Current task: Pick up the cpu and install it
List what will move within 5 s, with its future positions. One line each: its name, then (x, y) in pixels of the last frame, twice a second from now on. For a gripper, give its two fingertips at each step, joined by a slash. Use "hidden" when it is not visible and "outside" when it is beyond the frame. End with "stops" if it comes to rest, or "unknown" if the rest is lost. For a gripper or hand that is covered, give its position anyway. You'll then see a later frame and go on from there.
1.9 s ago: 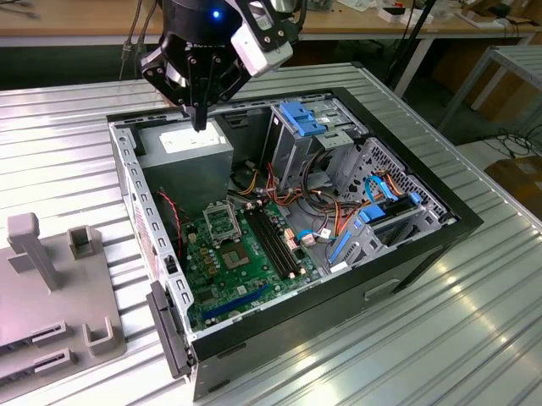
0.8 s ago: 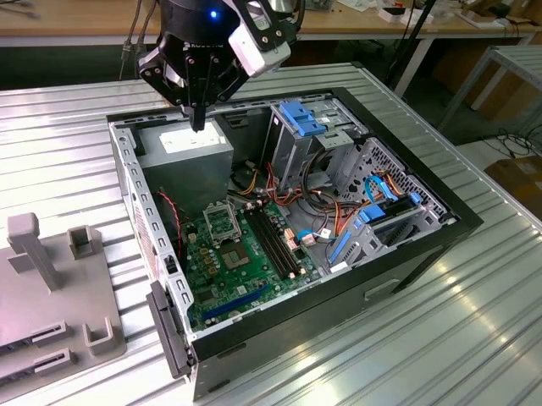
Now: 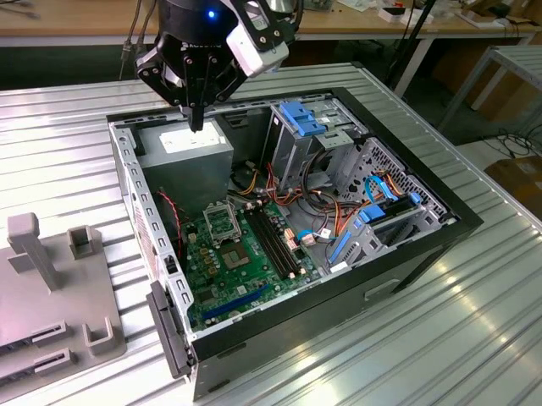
gripper: (195, 126)/(195, 126) (195, 127)/(194, 127) (194, 127)/(193, 127) (193, 127)/(193, 127) (190, 127)/(189, 127) (183, 128)/(183, 128) (180, 129)/(179, 129) (177, 129)/(177, 129) (174, 130)/(174, 130) (172, 130)/(171, 130) (168, 131)/(168, 131)

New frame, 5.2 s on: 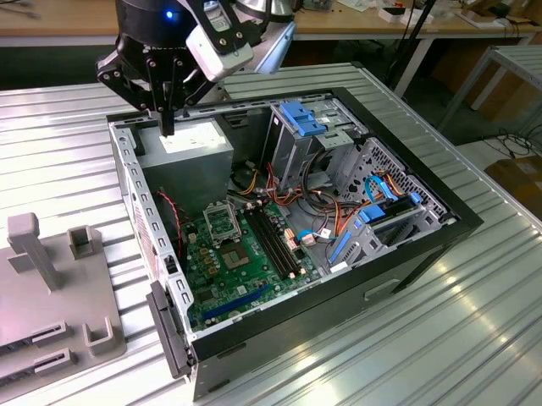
gripper: (167, 131)/(167, 131) (164, 131)/(164, 131) (161, 132)/(161, 132) (159, 132)/(158, 132) (156, 133)/(155, 133) (153, 133)/(152, 133) (150, 134)/(150, 134) (150, 134)/(150, 134) (150, 134)/(149, 134) (148, 135)/(147, 135) (143, 138)/(142, 138)

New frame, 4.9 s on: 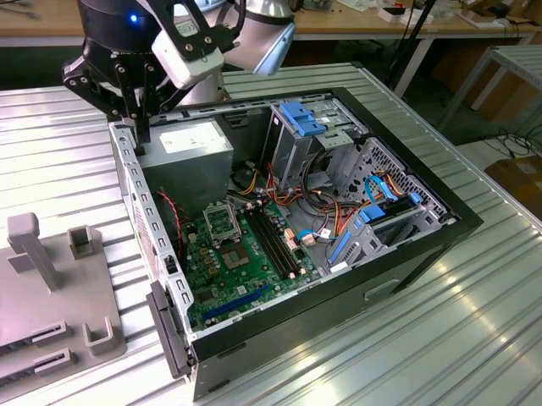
gripper: (143, 137)/(143, 137) (139, 140)/(138, 140) (129, 142)/(129, 142) (119, 144)/(119, 144) (113, 146)/(112, 146) (108, 147)/(107, 147) (106, 148)/(105, 148) (105, 148)/(104, 148) stops

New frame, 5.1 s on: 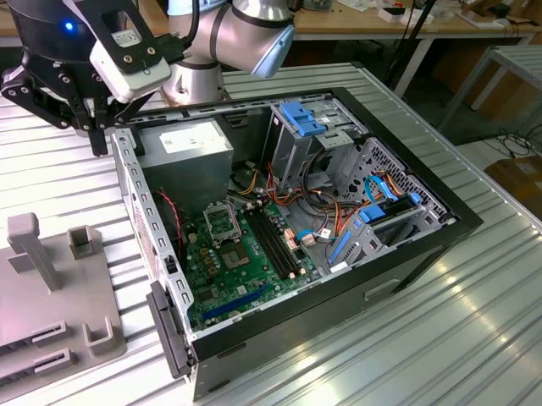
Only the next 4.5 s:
gripper: (101, 149)/(100, 149) (98, 149)/(98, 150) (96, 151)/(95, 151) (92, 154)/(91, 154) (89, 155)/(89, 155) (87, 156)/(87, 156) (84, 157)/(84, 157) (82, 158)/(81, 158) (80, 159)/(79, 159) (77, 160)/(77, 160)

